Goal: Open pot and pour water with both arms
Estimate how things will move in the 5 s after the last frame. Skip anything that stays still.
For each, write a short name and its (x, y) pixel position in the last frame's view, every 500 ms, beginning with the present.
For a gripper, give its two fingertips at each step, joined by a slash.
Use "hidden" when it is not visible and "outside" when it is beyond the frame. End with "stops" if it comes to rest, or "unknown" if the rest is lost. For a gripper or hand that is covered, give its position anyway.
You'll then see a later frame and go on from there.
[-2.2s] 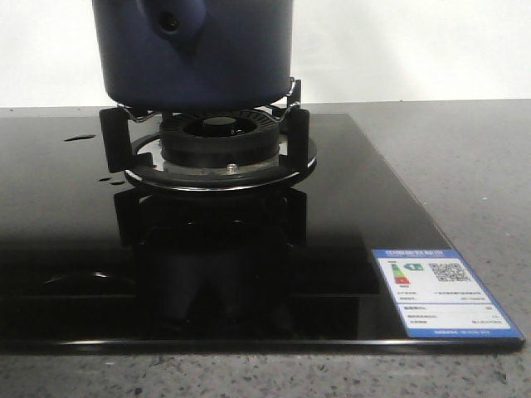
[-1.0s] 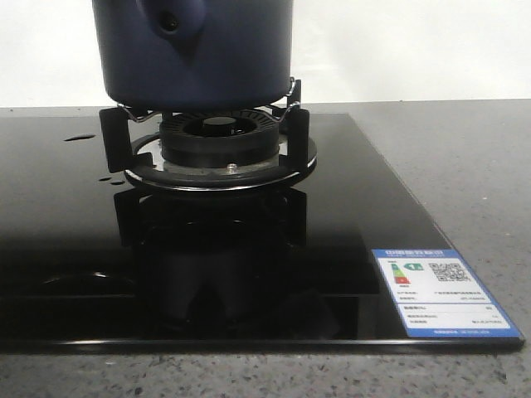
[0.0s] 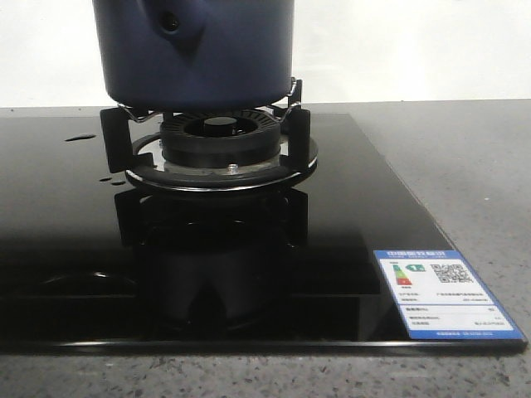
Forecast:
light blue cup: hidden (520, 61) (527, 87) (528, 98) (526, 112) (527, 124) stops
black gripper: outside (509, 41)/(529, 41) (524, 82)/(529, 82) (524, 95)/(529, 95) (520, 80)/(529, 80) (523, 93)/(529, 93) (521, 91)/(529, 91) outside outside outside outside

